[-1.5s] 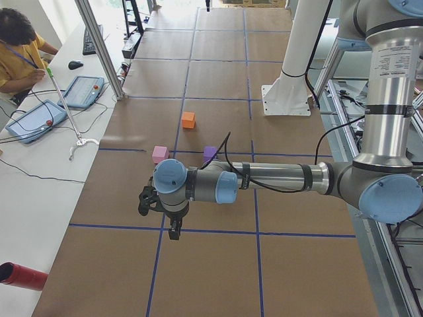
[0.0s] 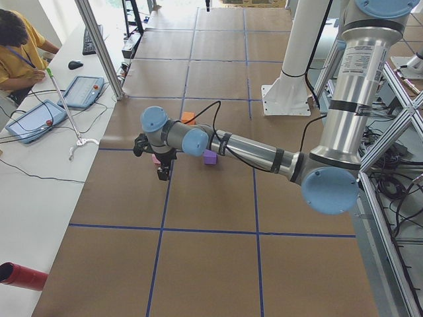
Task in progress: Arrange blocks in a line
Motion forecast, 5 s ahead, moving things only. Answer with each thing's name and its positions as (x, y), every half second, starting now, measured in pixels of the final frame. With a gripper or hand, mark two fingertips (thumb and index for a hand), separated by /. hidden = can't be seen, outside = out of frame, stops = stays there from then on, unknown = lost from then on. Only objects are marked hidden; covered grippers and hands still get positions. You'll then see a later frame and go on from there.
orange block: (188, 120) (188, 120) (188, 120) (188, 120) (188, 120) (188, 120) (188, 120) (188, 120) (185, 118) (178, 117) (176, 129)
hand on the left: (42, 70)/(46, 72) (42, 70)/(46, 72) (42, 70)/(46, 72) (40, 69)/(44, 71) (34, 65)/(38, 67) (25, 56)/(30, 57) (14, 41)/(19, 39) (8, 34)/(14, 31) stops
hand on the right: outside outside outside outside outside (46, 47)/(48, 49) (29, 38)/(28, 36) (22, 32)/(19, 29) (23, 29)/(19, 28) stops
robot's left gripper: (168, 180)/(175, 162) (178, 130)/(183, 116) (185, 119)/(189, 108) (186, 117)/(190, 106) (186, 120)/(190, 108) (187, 123)/(190, 112) (187, 125)/(190, 114) (189, 127)/(191, 116) (189, 124)/(190, 117) (179, 122)/(180, 115) (176, 149)/(178, 141)

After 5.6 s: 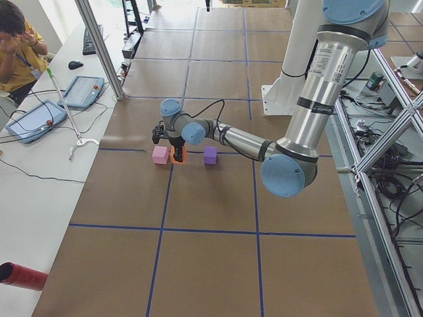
robot's left gripper: (181, 161)/(182, 153) (185, 159)/(186, 150) (187, 159)/(188, 151) (187, 160)/(188, 152) (187, 161)/(188, 152) (187, 163)/(189, 150) (186, 159)/(188, 145) (179, 147)/(181, 132) (172, 149)/(176, 134) (155, 178)/(164, 162) (161, 211)/(170, 190)

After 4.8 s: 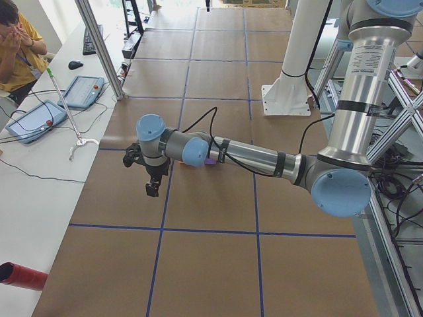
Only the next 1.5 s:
robot's left gripper: (158, 201)/(167, 181) (165, 221)/(173, 199) (166, 229)/(175, 206) (175, 233)/(182, 210)

